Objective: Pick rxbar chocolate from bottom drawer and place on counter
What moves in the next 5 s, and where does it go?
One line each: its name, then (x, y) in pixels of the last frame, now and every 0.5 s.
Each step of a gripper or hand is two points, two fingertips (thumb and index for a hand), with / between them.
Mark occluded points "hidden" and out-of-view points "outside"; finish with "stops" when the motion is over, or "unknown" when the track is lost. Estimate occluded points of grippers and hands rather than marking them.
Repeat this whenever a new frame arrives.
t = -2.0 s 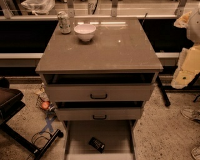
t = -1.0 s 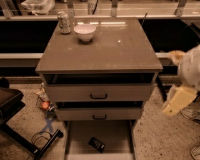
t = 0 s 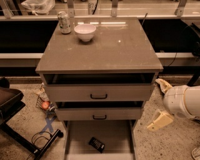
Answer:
black power adapter with cable: hidden hidden (190, 98) hidden (184, 121) (182, 121) (175, 120) (172, 119) stops
robot gripper: (148, 128)/(156, 80) (141, 131)/(150, 85) (127, 138)/(140, 97) (122, 143)/(135, 106) (117, 146)/(131, 113) (115, 149)/(127, 117) (111, 152)/(122, 121) (104, 156)/(115, 127) (97, 158)/(107, 132) (94, 157)/(104, 131) (93, 156)/(104, 130)
human hand: outside outside outside outside outside outside (187, 27)/(187, 30) (162, 49)/(161, 52) outside (158, 62)/(161, 69) outside

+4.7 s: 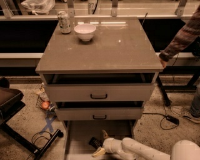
robot gripper: (92, 156)/(103, 130) (94, 155)/(104, 130) (94, 156)/(103, 130) (93, 157)/(101, 131) (90, 157)/(98, 134) (88, 157)/(95, 136) (88, 153)/(93, 139) (89, 149)/(92, 141) stops

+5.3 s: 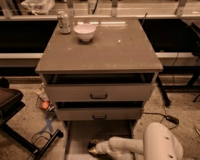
black rxbar chocolate bar: (95, 148) (95, 148) (95, 148) (95, 148) (95, 148) (95, 148) (95, 148) (96, 148) (97, 147) (99, 145) (105, 141)
robot gripper: (88, 150)/(91, 142) (87, 156)/(93, 139) (87, 159)/(96, 135) (91, 159)/(98, 133) (91, 158)/(98, 133) (91, 158)/(97, 135) (90, 155)/(96, 136) (90, 151)/(94, 140) (91, 150)/(94, 140) (93, 148)/(96, 139) (97, 144)/(100, 135)

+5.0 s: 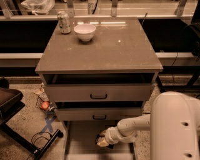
black rxbar chocolate bar: (105, 141) (107, 138) (107, 137) (107, 137) (107, 136) (109, 119) (110, 104) (110, 103) (109, 101) (109, 75) (109, 57)
robot gripper: (97, 144)/(100, 135) (100, 140)/(102, 131) (100, 139)/(102, 129) (99, 139)/(102, 128) (97, 138)/(101, 127) (98, 120)/(103, 109) (98, 104)/(104, 93) (98, 103)/(104, 91) (97, 101)/(104, 89) (97, 77)/(103, 67) (97, 57)/(102, 50)

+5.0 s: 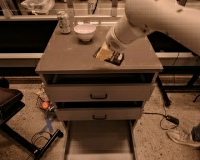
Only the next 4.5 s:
black rxbar chocolate bar: (109, 57) (113, 46) (116, 38) (117, 33) (116, 34) (114, 37) (110, 44) stops
robot gripper: (97, 57)/(102, 50) (103, 47)/(107, 41) (107, 38)/(111, 32) (108, 32)/(112, 27) (107, 33)/(111, 27) (105, 36)/(112, 26) (102, 42)/(117, 21) (103, 30)/(118, 8) (109, 14)/(126, 1) (114, 3)/(133, 0)

